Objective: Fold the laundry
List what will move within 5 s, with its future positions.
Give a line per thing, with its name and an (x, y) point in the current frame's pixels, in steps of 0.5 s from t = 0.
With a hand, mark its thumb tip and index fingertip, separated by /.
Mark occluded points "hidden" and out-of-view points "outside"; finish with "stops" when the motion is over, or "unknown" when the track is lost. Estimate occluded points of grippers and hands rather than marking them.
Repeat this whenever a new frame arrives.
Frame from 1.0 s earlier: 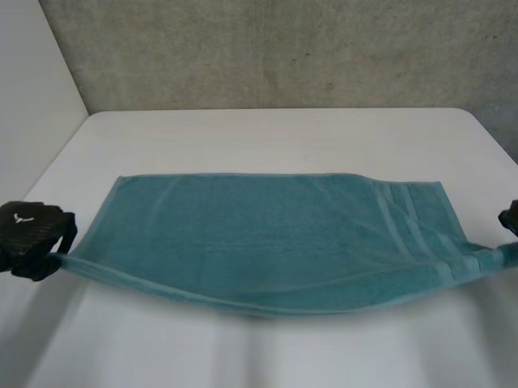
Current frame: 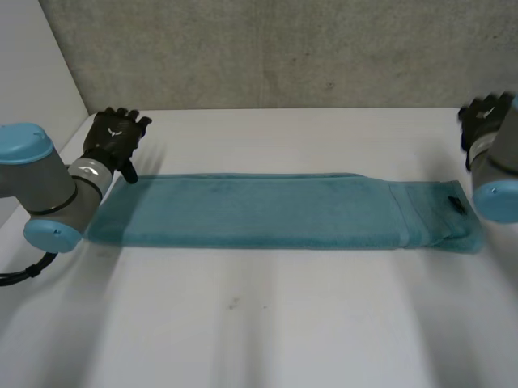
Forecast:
teal towel: (282, 212) (282, 212) (282, 212) (311, 214) (331, 215) (285, 218) (275, 219) (291, 222) (276, 228) (271, 230) (271, 230)
left robot hand: (133, 180)/(150, 120) (138, 205)/(151, 134) (142, 223)/(156, 150) (144, 231)/(158, 159) (140, 229)/(153, 157) (132, 224)/(144, 152) (183, 211)/(202, 143) (187, 240)/(208, 176) (153, 233)/(171, 163) (205, 229)/(219, 165) (214, 185)/(228, 109)
right robot hand: (469, 168)/(461, 116) (477, 217)/(467, 173) (469, 240)/(464, 208) (498, 229)/(495, 206) (439, 159)/(430, 144) (238, 218)/(217, 195) (317, 232)/(303, 177) (380, 222)/(376, 193) (261, 252)/(249, 236) (281, 241)/(264, 195) (333, 174)/(321, 103)

